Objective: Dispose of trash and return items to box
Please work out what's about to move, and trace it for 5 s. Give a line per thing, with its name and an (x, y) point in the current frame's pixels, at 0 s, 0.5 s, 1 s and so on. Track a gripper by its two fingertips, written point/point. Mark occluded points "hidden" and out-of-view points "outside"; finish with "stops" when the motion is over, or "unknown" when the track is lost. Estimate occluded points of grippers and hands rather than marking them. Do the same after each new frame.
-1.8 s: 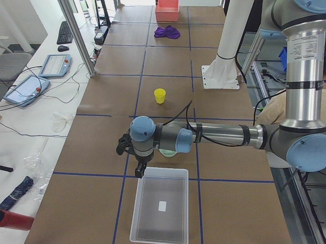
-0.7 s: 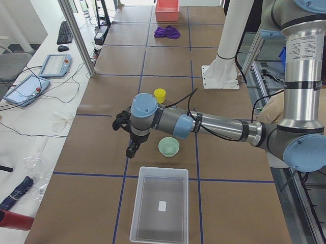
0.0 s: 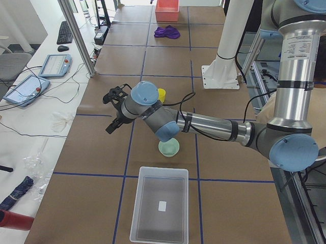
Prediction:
yellow cup: (160, 96) hidden hidden hidden (160, 96) (160, 96) (160, 96) (156, 95) (152, 93) (149, 99) (147, 128)
robot's left gripper: (111, 130)/(124, 118) (116, 103)/(127, 92) (129, 99)/(138, 88) (138, 113)/(145, 100) (144, 107)/(149, 95) (154, 96)/(155, 86) (159, 98)/(159, 89) (159, 100)/(159, 95) (158, 97)/(158, 97) (143, 96)/(143, 96) (135, 120)/(135, 120)

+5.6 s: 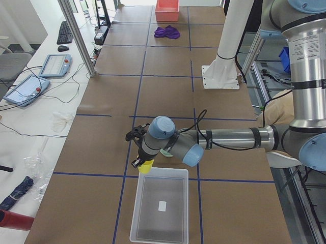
yellow cup: (146, 165) (150, 176) (154, 181) (158, 178) (157, 180) stops
robot's left gripper: (139, 165)/(140, 165) (147, 181)/(147, 181) (151, 182)/(151, 182) (154, 180)/(155, 179) (152, 181)/(156, 176) (147, 175)/(154, 168) (141, 161)/(152, 149) (134, 152)/(146, 140) (130, 149)/(143, 138) stops
robot's right gripper: (156, 1)/outside (156, 1)/outside (156, 0)/outside (156, 0)/outside outside outside (155, 1)/outside (163, 15)/(161, 11) (169, 30)/(167, 25) (169, 33)/(167, 29) (168, 31)/(167, 31)

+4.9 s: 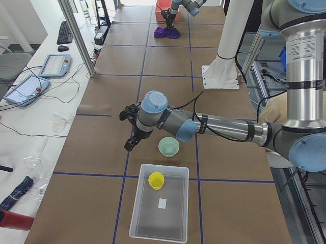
purple cloth: (167, 33) (165, 22) (163, 11) (164, 7) (168, 10) stops
robot's left gripper: (130, 149)/(143, 138) (130, 149)/(143, 138) (129, 149)/(143, 137) (129, 149)/(143, 137) (129, 147)/(142, 135) (134, 140)/(144, 127) (145, 147)/(152, 134) (154, 152)/(161, 140) (158, 155)/(164, 144) (161, 153)/(165, 146) (165, 144)/(165, 144)
robot's right gripper: (168, 32)/(168, 31) (164, 23)/(164, 23) (161, 0)/outside outside outside (164, 0)/outside (163, 3)/outside stops

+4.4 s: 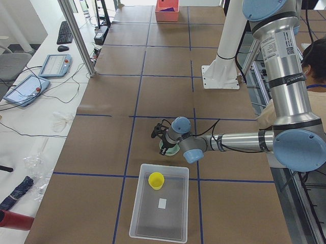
light green bowl: (169, 146) (169, 143) (170, 139) (166, 145) (163, 162) (165, 183) (165, 196) (162, 203) (159, 210) (157, 214) (157, 214)
robot's left gripper: (161, 153)/(165, 146) (163, 146)/(164, 146) (166, 141)/(166, 140) (157, 149)/(158, 149) (151, 171)/(151, 170) (156, 193)/(156, 193) (158, 203)/(159, 202) (145, 197)/(156, 185) (136, 173)/(149, 158) (151, 183)/(160, 166) (159, 185)/(164, 166)

